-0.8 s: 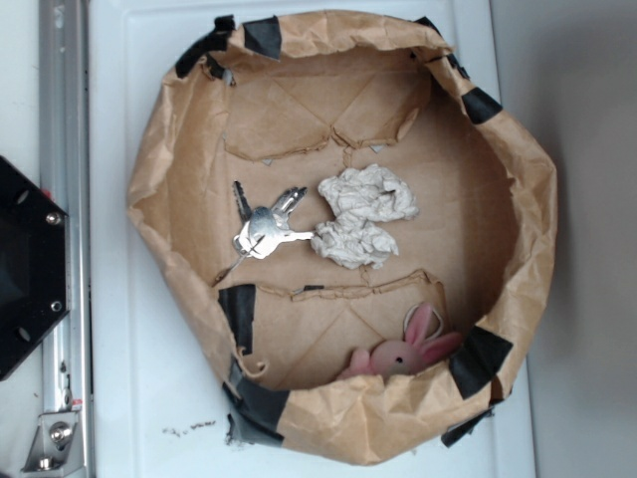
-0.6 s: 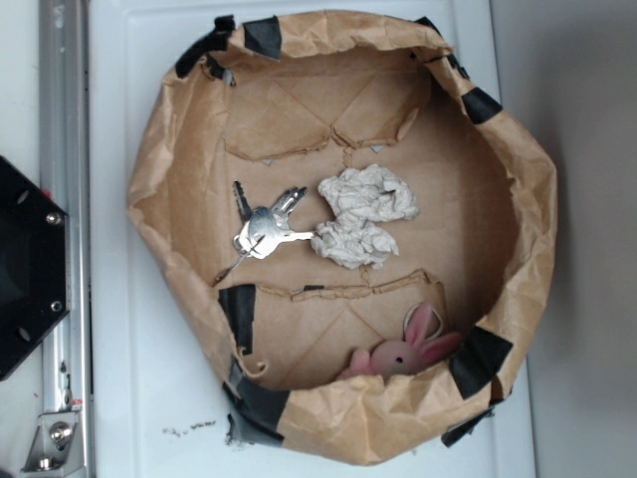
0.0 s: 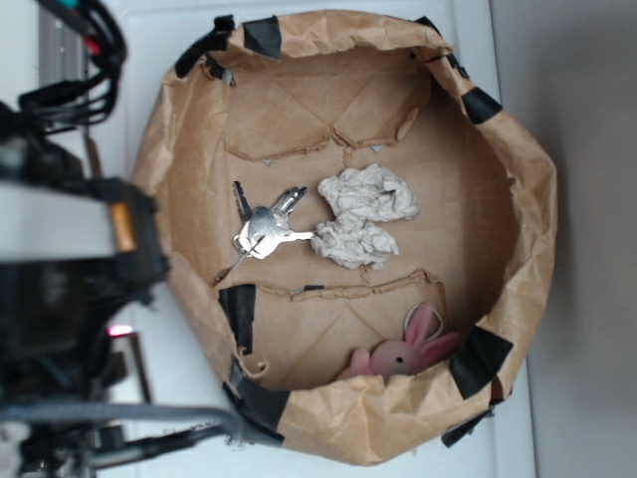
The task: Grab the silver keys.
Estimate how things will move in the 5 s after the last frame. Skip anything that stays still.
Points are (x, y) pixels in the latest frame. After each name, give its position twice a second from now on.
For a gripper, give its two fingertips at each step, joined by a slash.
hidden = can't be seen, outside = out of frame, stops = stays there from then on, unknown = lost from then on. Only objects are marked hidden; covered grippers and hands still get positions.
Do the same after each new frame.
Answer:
silver keys: (265, 228) hidden hidden (265, 228) (265, 228) (265, 228) (265, 228) hidden hidden hidden (308, 240)
black robot gripper: (92, 239)/(104, 327) (291, 251)/(301, 340) (278, 211)/(290, 298) (264, 182)/(281, 265) (249, 196)/(277, 273) (259, 200)/(296, 268) (248, 208)/(287, 274) (244, 214)/(277, 270) (251, 223)/(268, 252) (259, 228)/(267, 241) (306, 232)/(314, 246)

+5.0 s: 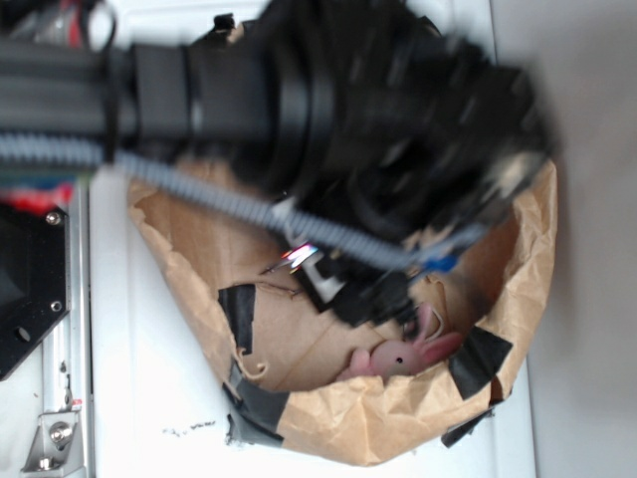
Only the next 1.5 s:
silver keys: (308, 240) (267, 189) (286, 206) (302, 222)
black robot gripper: (306, 232)/(314, 246) (267, 180)/(275, 194) (288, 195)/(296, 210) (305, 210)/(313, 226)

